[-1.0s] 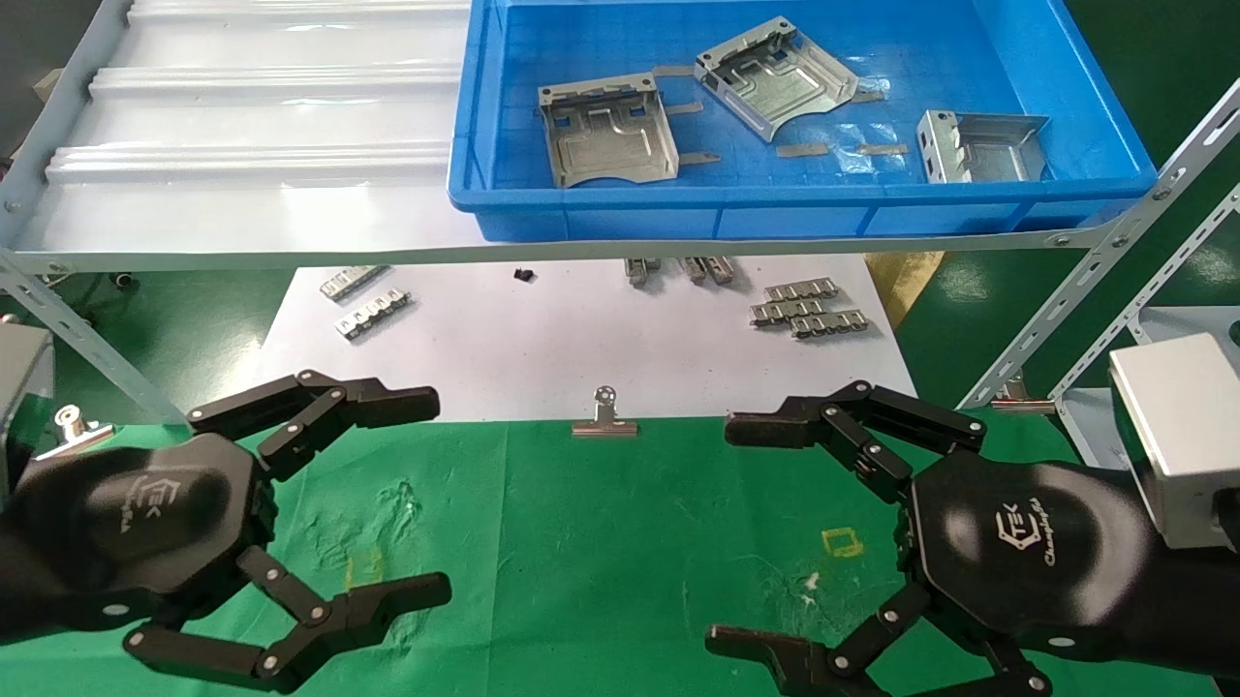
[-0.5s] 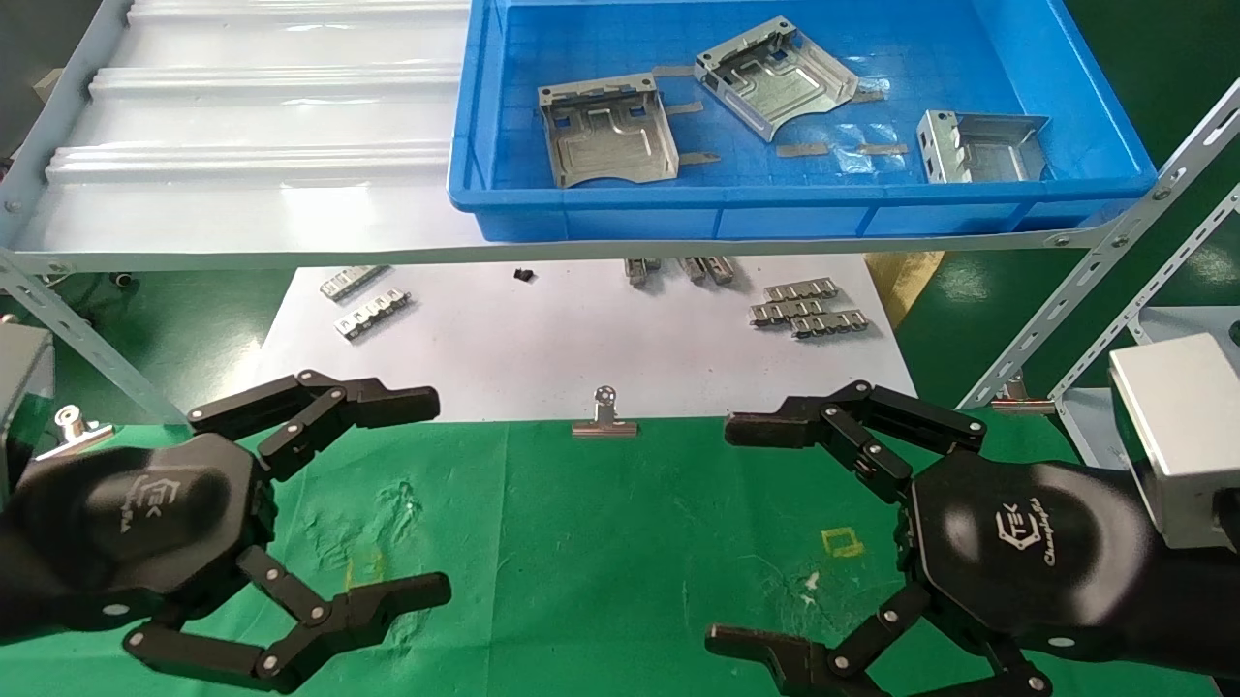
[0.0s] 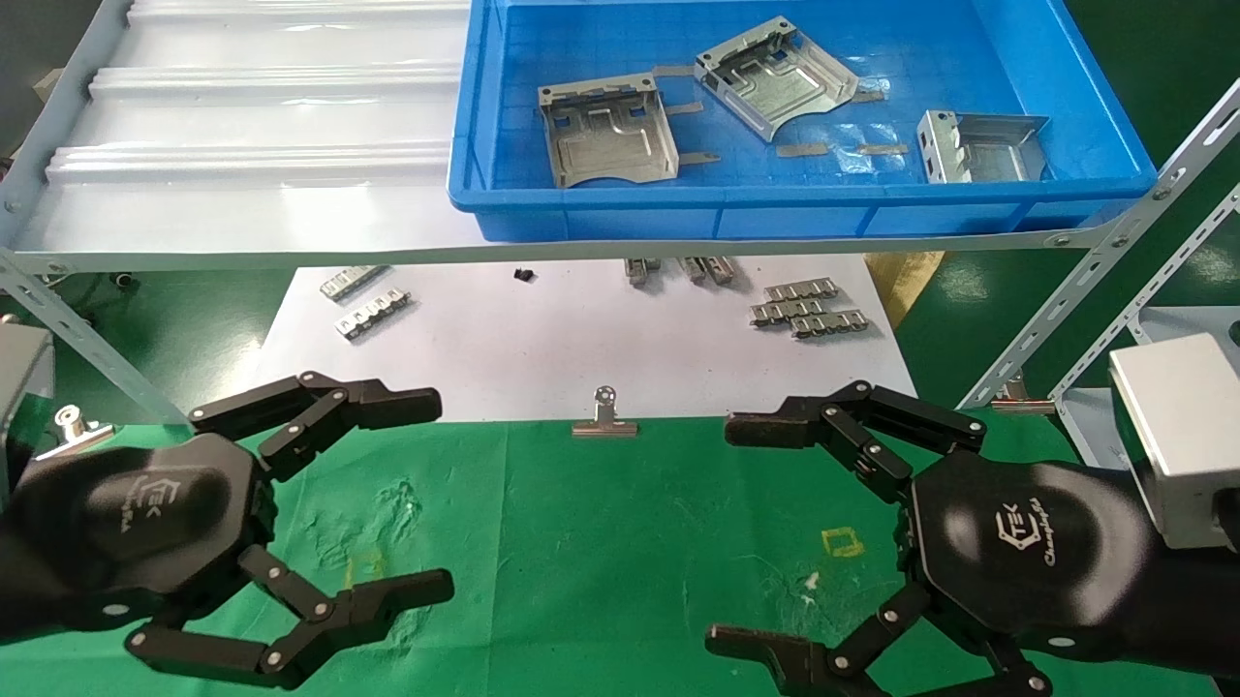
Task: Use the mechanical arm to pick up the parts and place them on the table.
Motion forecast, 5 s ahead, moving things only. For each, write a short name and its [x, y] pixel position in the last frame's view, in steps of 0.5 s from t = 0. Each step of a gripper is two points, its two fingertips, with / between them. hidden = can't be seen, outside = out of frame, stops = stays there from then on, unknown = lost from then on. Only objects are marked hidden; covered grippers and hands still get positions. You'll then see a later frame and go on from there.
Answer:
stamped metal bracket: [775, 77] [775, 77] [775, 77] [775, 77] [775, 77] [775, 78] [762, 81] [740, 72] [718, 17] [721, 53] [817, 319]
left gripper: [438, 405]/[451, 583] [457, 423]/[468, 551] [471, 448]/[478, 513] [475, 467]/[478, 488] [475, 470]/[477, 488] [475, 470]/[477, 488] [475, 470]/[477, 488] [475, 470]/[477, 488] [475, 468]/[477, 490] [472, 452]/[479, 509] [458, 420]/[469, 555]
right gripper: [728, 428]/[707, 639] [728, 428]/[707, 639] [728, 392]/[701, 592] [746, 98]/[671, 212] [756, 43]/[672, 104] [762, 67]/[686, 105] [730, 81]/[688, 103] [693, 81]/[682, 89] [682, 40]/[673, 46] [700, 90]/[693, 100] [790, 396]/[788, 408]

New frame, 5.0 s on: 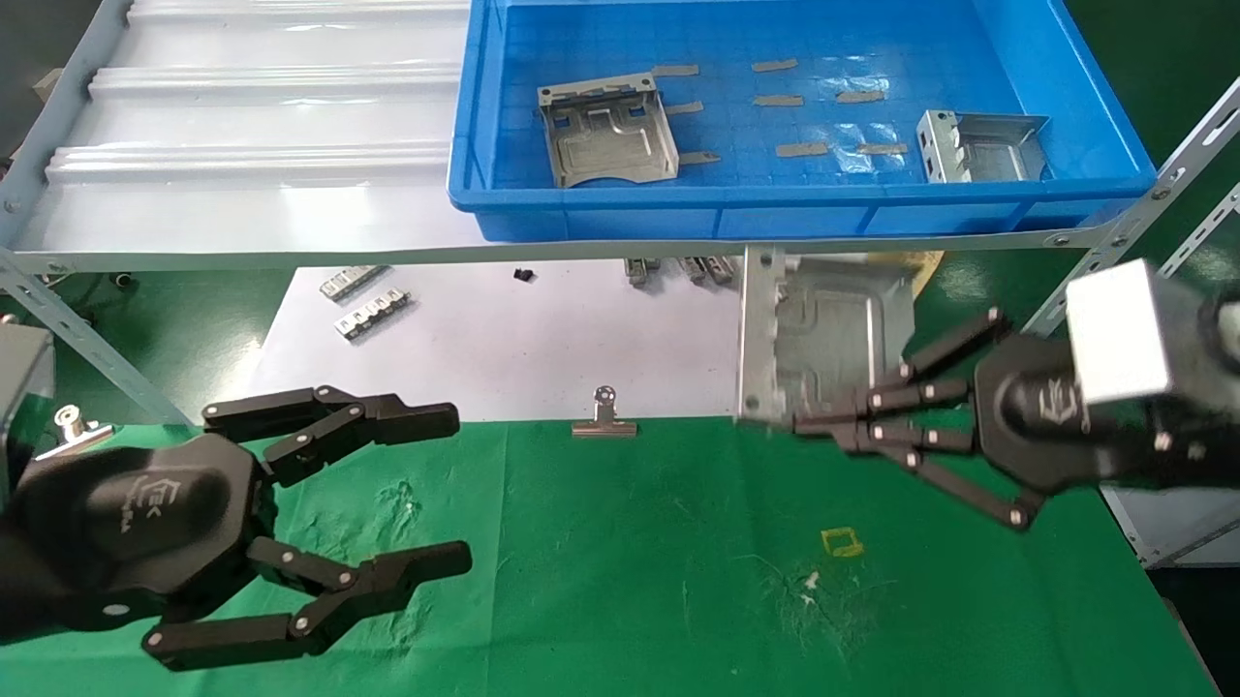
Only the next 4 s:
stamped metal bracket: [823, 337] [822, 509] [827, 503] [853, 522] stops
left gripper: [457, 418]/[469, 558] [442, 404]/[453, 580] stops
right gripper: [796, 416]/[794, 428] [812, 572]/[810, 580] [816, 558]/[812, 566] [846, 573]/[843, 581] [837, 531]/[842, 563] [805, 483]/[810, 554] [771, 437]/[774, 548] [745, 421]/[736, 549] [730, 412]/[711, 558]

